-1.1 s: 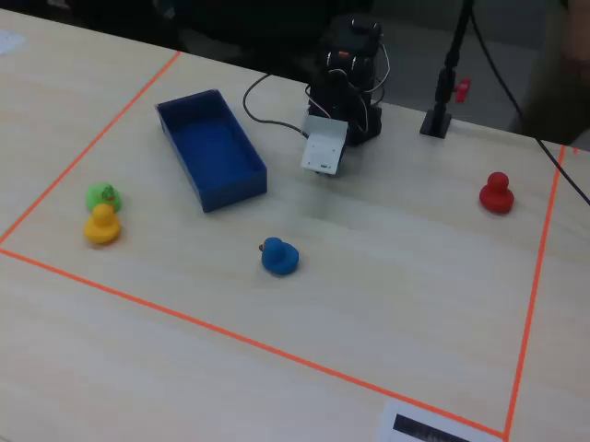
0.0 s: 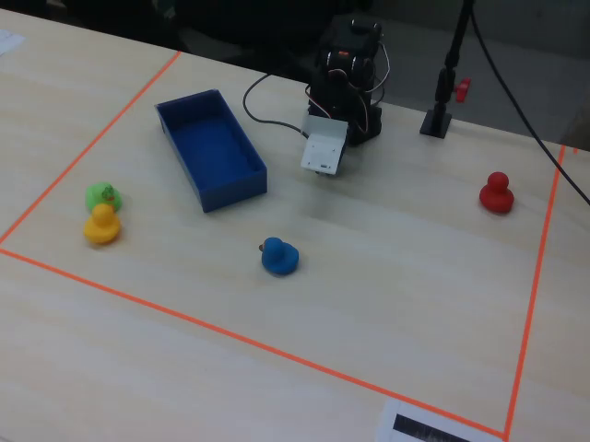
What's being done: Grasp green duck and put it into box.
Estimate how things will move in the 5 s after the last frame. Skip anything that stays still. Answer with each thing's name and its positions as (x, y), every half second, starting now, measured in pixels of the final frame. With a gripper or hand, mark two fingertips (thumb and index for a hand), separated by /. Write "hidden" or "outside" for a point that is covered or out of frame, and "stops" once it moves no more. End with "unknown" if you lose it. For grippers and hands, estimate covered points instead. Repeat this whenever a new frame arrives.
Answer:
green rubber duck: (103, 198) (103, 198) (103, 198) (103, 198) (103, 198) (103, 198) (103, 198) (103, 198) (103, 198) (108, 188) (132, 140)
human hand: outside outside outside outside outside outside outside (555, 219)/(556, 237) (546, 228)/(547, 247) (543, 239)/(544, 259) outside
gripper: (322, 175)/(324, 175) (322, 175)/(324, 175) (322, 175)/(324, 175) (322, 174)/(323, 175) (308, 161)/(308, 161) (132, 100)/(139, 113) (88, 138)/(90, 156) (79, 179)/(82, 199) (83, 181)/(85, 202) (94, 192)/(97, 213) (92, 192)/(93, 195)

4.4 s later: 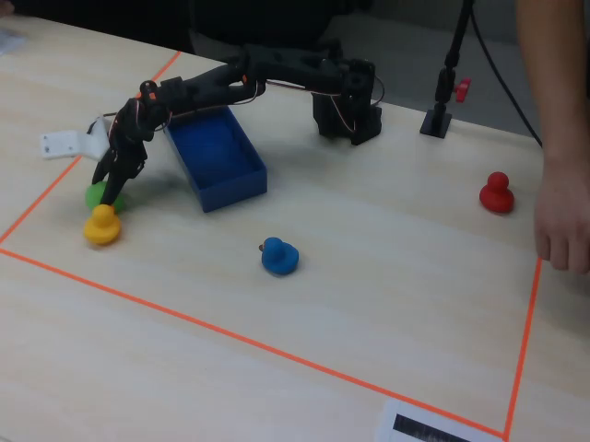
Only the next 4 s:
green rubber duck: (103, 198) (127, 150) (151, 101) (186, 94) (194, 132) (196, 142) stops
gripper: (92, 190)/(95, 211) (92, 192)/(94, 199) (114, 125)/(115, 128) (191, 104)/(192, 107) (192, 134)/(193, 137) (190, 130)/(196, 146) (205, 109)/(205, 109) (320, 177)/(320, 177) (322, 174)/(322, 174)

